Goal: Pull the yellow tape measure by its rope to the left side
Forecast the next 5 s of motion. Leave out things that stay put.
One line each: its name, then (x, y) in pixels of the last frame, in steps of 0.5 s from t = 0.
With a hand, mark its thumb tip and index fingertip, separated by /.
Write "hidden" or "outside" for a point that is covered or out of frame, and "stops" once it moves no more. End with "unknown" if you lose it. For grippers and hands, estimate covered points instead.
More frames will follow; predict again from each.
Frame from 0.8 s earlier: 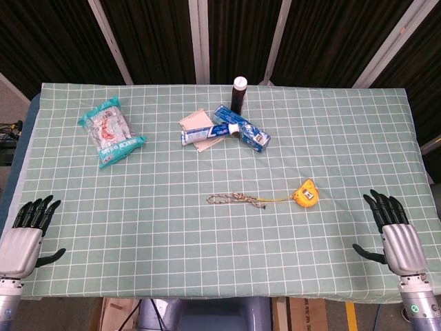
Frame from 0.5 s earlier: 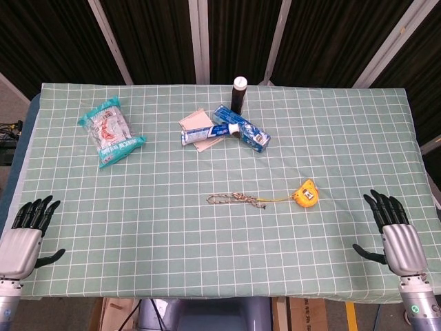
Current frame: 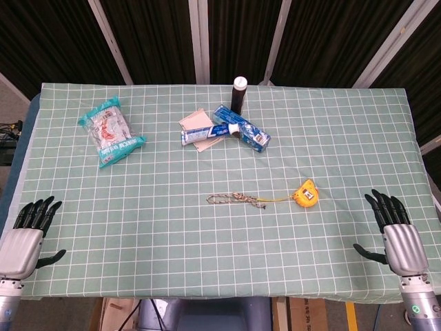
yellow tape measure: (306, 194) (306, 194) (306, 194) (306, 194) (306, 194) (306, 194) (306, 194) (306, 194) (306, 194) (293, 194) (250, 194)
braided rope: (237, 199) (237, 199) (237, 199) (237, 199) (237, 199) (237, 199) (237, 199) (237, 199) (236, 199) (221, 189) (178, 181)
left robot hand: (65, 251)/(61, 202) (81, 240)/(87, 192) (130, 214)/(144, 183) (174, 204)/(185, 187) (196, 201)/(203, 192) (211, 203)/(216, 196) (212, 205)/(216, 199) (214, 203)/(215, 201) (212, 201)/(214, 198) (197, 189)/(199, 186) (153, 178)/(154, 175)
right robot hand: (354, 245)/(365, 194) (353, 244)/(366, 194) (350, 243)/(364, 193) (347, 242)/(361, 192) stops

